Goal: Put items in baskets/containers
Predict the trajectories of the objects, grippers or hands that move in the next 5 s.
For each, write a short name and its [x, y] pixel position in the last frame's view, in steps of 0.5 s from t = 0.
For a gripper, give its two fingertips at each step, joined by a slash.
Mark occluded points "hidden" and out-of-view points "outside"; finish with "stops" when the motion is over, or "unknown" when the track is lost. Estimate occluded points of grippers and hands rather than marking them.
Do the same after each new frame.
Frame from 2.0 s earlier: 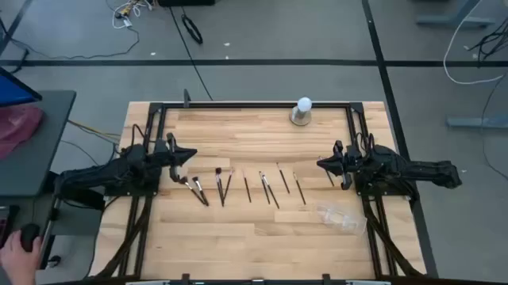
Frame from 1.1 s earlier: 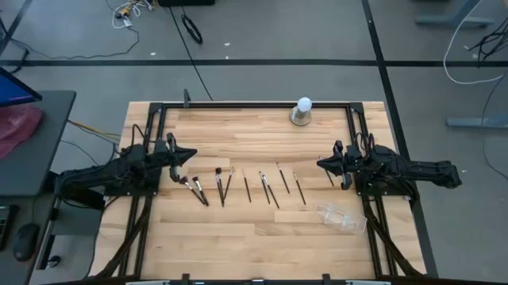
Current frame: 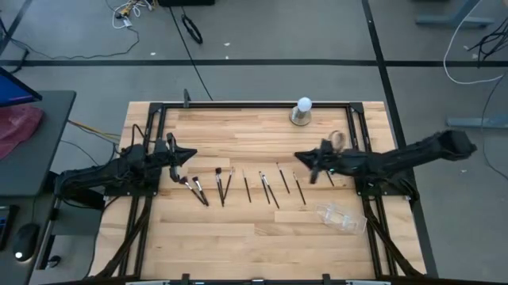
thin black makeup brush: [283, 177] [283, 177] [283, 177] [280, 177] [270, 173] [261, 171] [253, 170] [245, 170] [242, 172] [243, 175] [246, 177]
robot's left gripper: [197, 151]/[197, 151] [197, 151]/[197, 151] [197, 151]/[197, 151] [197, 151]/[197, 151] [197, 151]/[197, 151] [200, 156]/[200, 157] [214, 161]/[212, 172] [249, 169]/[246, 180] [253, 176]/[251, 182] [254, 182]/[254, 183] [254, 184]/[254, 185]
robot's right gripper: [292, 155]/[293, 154] [276, 172]/[282, 166] [279, 170]/[283, 166] [281, 170]/[282, 170] [265, 169]/[265, 169] [251, 163]/[251, 163] [241, 165]/[241, 165] [240, 167]/[240, 167] [240, 170]/[240, 170] [241, 174]/[243, 171] [253, 182]/[257, 172]

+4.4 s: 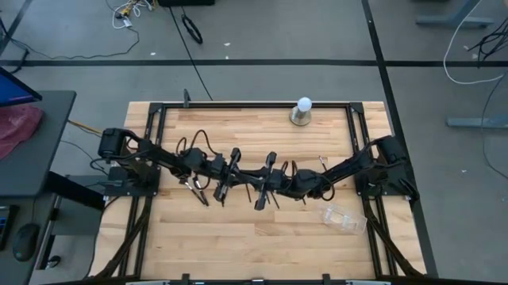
thin black makeup brush: [242, 175] [245, 177] [248, 179] [260, 182] [300, 192] [324, 200] [325, 205] stops
robot's left gripper: [253, 180]/[253, 181] [254, 183]/[254, 184] [254, 185]/[254, 186] [255, 185]/[254, 189] [255, 183]/[252, 193] stops
robot's right gripper: [239, 173]/[240, 172] [255, 183]/[259, 172] [248, 179]/[251, 173] [254, 177]/[254, 177] [302, 192]/[302, 192] [326, 190]/[326, 190] [323, 197]/[325, 196] [321, 184]/[331, 179] [320, 165]/[329, 162] [321, 166]/[328, 163] [323, 164]/[323, 164]

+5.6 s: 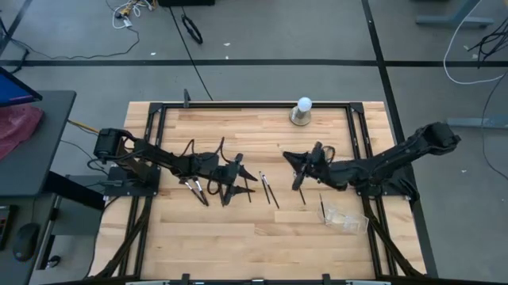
thin black makeup brush: [288, 160] [268, 167] [248, 173] [261, 180] [260, 180] [271, 183] [306, 197] [339, 209] [338, 206] [343, 201] [342, 210]
robot's left gripper: [258, 181]/[255, 191] [261, 170]/[259, 181] [261, 177]/[260, 181] [262, 181]/[261, 182] [261, 182]/[260, 183] [260, 184]/[259, 188] [257, 182]/[255, 192] stops
robot's right gripper: [283, 154]/[283, 154] [254, 169]/[255, 169] [248, 172]/[248, 172] [259, 177]/[263, 170] [250, 177]/[254, 168] [257, 178]/[258, 177] [310, 195]/[311, 195] [337, 203]/[338, 203] [333, 196]/[334, 195] [340, 191]/[341, 191] [336, 200]/[345, 196]

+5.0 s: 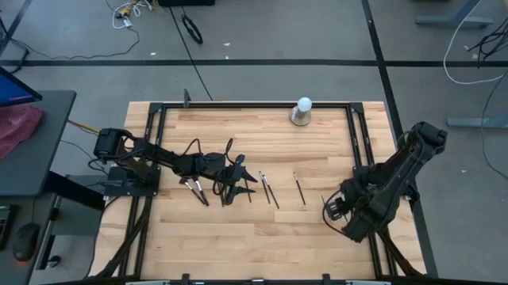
thin black makeup brush: [299, 188] [299, 188] [299, 188] [296, 187] [282, 182] [265, 176] [247, 175] [252, 179] [259, 181] [265, 185] [314, 197]
robot's right gripper: [336, 200]/[345, 196] [296, 175]/[304, 171] [292, 182]/[298, 178] [293, 181]/[294, 181] [271, 173]/[271, 173] [263, 168]/[263, 168] [251, 174]/[251, 174] [257, 180]/[260, 174] [250, 180]/[254, 171] [254, 178]/[254, 177] [314, 191]/[315, 190]

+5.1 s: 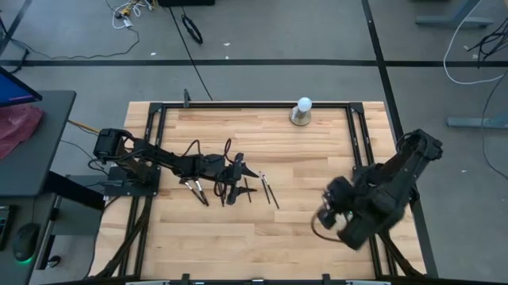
thin black makeup brush: [326, 199] [353, 206] [357, 208] [360, 215] stops
robot's left gripper: [258, 177]/[256, 190] [258, 178]/[256, 190] [258, 178]/[256, 190] [258, 178]/[256, 190] [237, 175]/[235, 187] [223, 178]/[223, 189] [222, 174]/[223, 186] [223, 174]/[224, 186] [233, 185]/[231, 198] [257, 188]/[256, 201] [256, 194]/[255, 199]
robot's right gripper: [324, 195]/[324, 195] [352, 199]/[352, 199] [356, 203]/[357, 202] [341, 201]/[350, 196] [270, 190]/[275, 182] [267, 186]/[273, 178] [274, 184]/[277, 181] [274, 182]/[274, 182] [260, 187]/[260, 187] [260, 196]/[260, 196] [261, 198]/[261, 198]

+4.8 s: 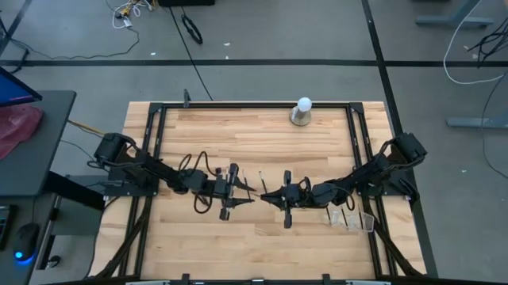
black makeup brush with silver band: [264, 198] [263, 199] [264, 190] [282, 194] [301, 199] [319, 199] [327, 203] hidden [331, 208] stops
robot's left gripper: [257, 192]/[255, 201] [256, 197]/[256, 197] [258, 188]/[258, 188] [258, 188]/[258, 189] [258, 187]/[256, 198] [258, 186]/[256, 197] [258, 187]/[256, 197] [258, 187]/[256, 197] [255, 184]/[254, 195] [247, 178]/[248, 188] [247, 178]/[248, 188]
robot's right gripper: [261, 198]/[261, 197] [261, 199]/[261, 198] [263, 199]/[265, 189] [257, 193]/[257, 192] [289, 197]/[289, 197] [318, 191]/[318, 191] [318, 199]/[319, 197] [318, 206]/[324, 200] [274, 192]/[279, 184] [263, 185]/[268, 178] [266, 188]/[268, 185]

